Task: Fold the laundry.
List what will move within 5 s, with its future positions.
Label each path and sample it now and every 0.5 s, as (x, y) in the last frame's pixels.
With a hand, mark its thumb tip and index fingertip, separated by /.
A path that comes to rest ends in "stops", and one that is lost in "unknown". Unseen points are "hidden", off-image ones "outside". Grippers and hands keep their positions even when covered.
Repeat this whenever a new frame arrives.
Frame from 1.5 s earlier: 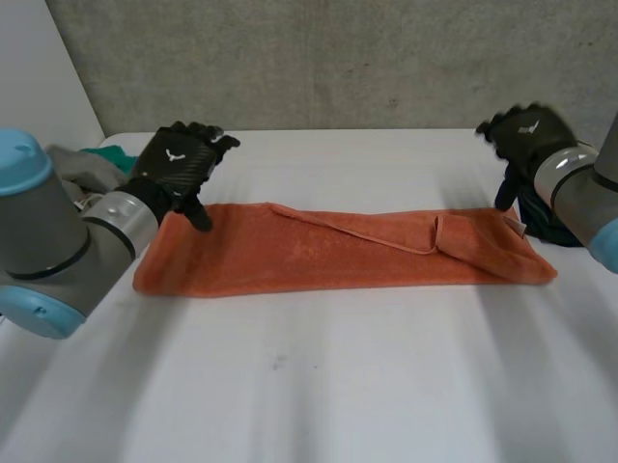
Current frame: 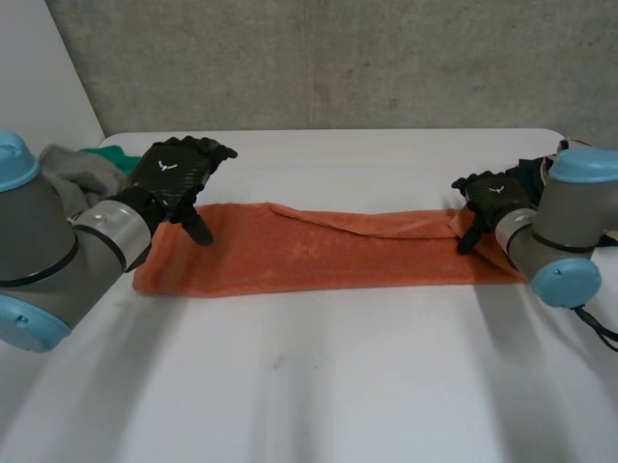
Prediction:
orange towel: (326, 250) (340, 243) (342, 245) (350, 246) (391, 252) (354, 251) (325, 252) (330, 258) (328, 257) (319, 256) (318, 258)
left robot hand: (208, 242)/(237, 154) (203, 239)/(232, 152) (202, 236)/(231, 147) (205, 229)/(234, 135) (206, 229)/(234, 135) (181, 219)/(206, 124) (180, 213)/(204, 118) (250, 220)/(281, 126) (213, 222)/(240, 126) (174, 215)/(196, 116) (245, 237)/(279, 147)
right robot hand: (463, 251)/(453, 186) (524, 207)/(520, 151) (545, 208)/(537, 148) (555, 282)/(528, 231) (614, 263)/(592, 222) (423, 246)/(397, 208) (292, 243)/(263, 198) (382, 279)/(353, 208) (364, 263)/(337, 225) (278, 279)/(227, 223) (371, 272)/(338, 196)

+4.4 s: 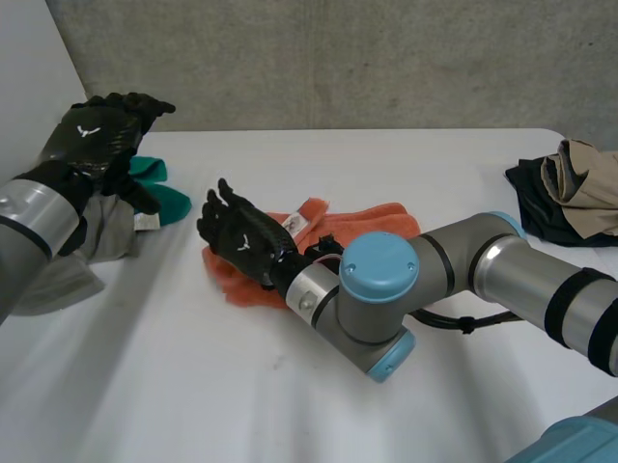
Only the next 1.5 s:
left robot hand: (155, 209)/(175, 109) (246, 236)/(281, 145) (242, 242)/(269, 159) (238, 246)/(260, 170)
right robot hand: (256, 281)/(201, 231) (365, 271)/(331, 190) (393, 277)/(367, 221) (415, 283)/(396, 246)

